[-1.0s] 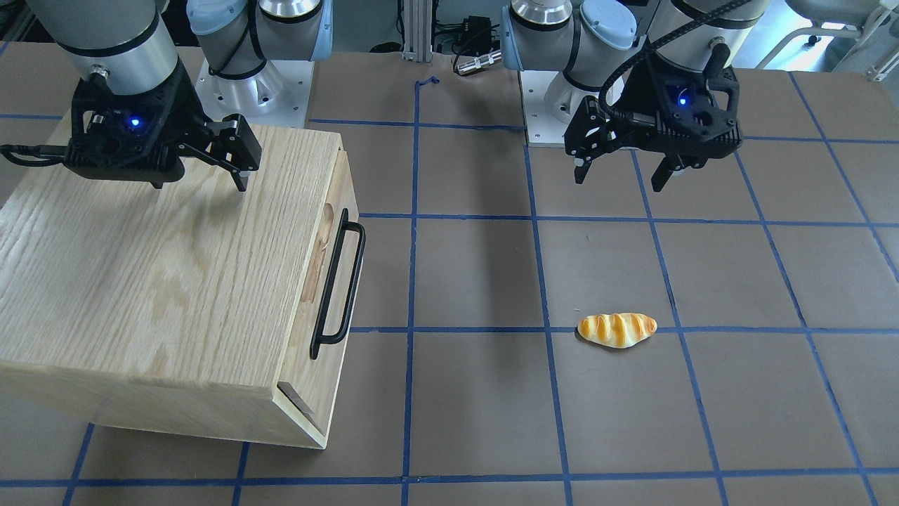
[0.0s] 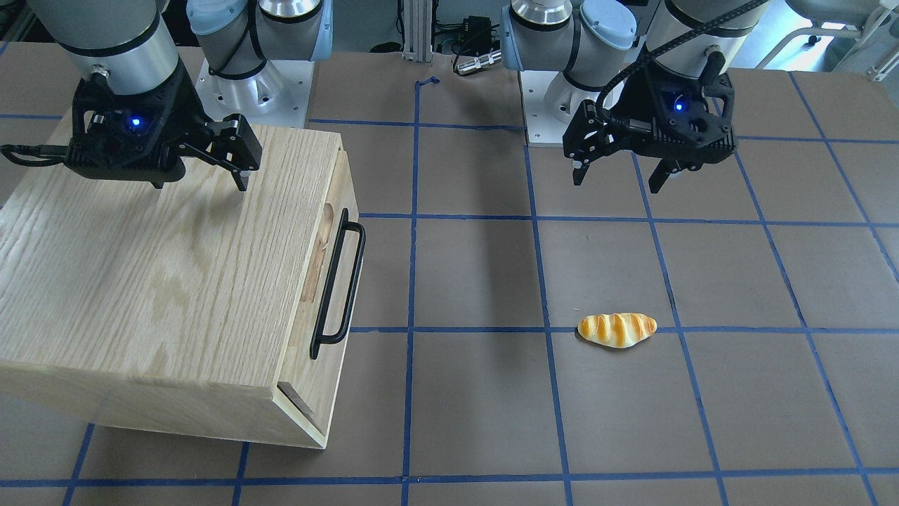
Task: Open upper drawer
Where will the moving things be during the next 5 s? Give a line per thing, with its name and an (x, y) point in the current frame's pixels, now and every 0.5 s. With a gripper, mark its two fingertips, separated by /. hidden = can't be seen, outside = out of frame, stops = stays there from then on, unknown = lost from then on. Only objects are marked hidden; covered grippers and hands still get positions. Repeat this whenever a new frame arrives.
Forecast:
wooden upper drawer with black handle: (235, 282) (235, 282) (235, 282) (235, 282) (235, 282) (234, 282) (233, 282) (236, 283) (256, 284) (276, 286) (298, 287)
robot's left gripper: (645, 190)/(576, 184) (650, 189)/(581, 183) (642, 203)/(573, 198) (545, 241)/(484, 237) (444, 269)/(383, 266) (399, 276)/(339, 273) (396, 280)/(335, 278) (399, 291)/(339, 286) (418, 303)/(358, 296) (439, 309)/(379, 300) (468, 316)/(409, 306)

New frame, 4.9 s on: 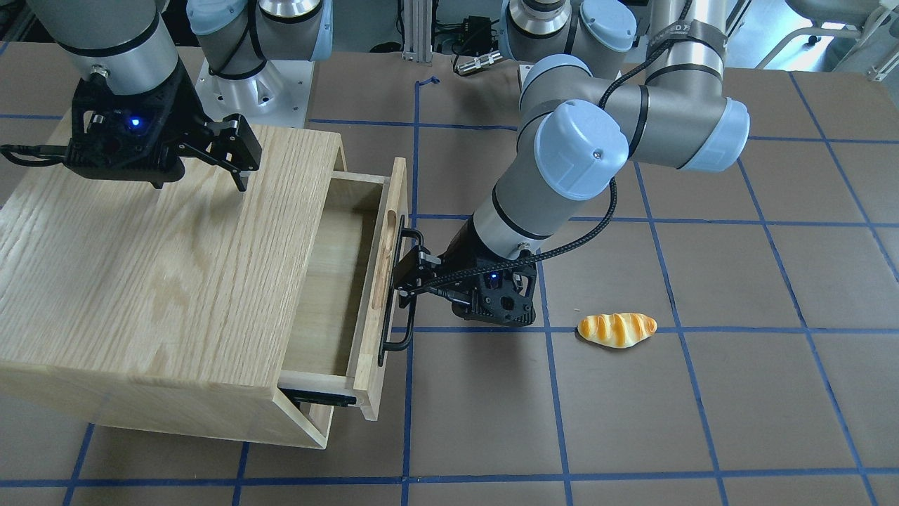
wooden upper drawer with black handle: (292, 287) (316, 288) (339, 290) (357, 291) (376, 292) (388, 292) stops
robot's left gripper: (462, 315)/(403, 305) (494, 319)/(435, 307) (508, 320)/(449, 308) (525, 322)/(466, 312) (548, 325)/(491, 316) (559, 313)/(501, 305) (595, 255)/(533, 249) (654, 190)/(584, 187) (657, 179)/(587, 176) stops

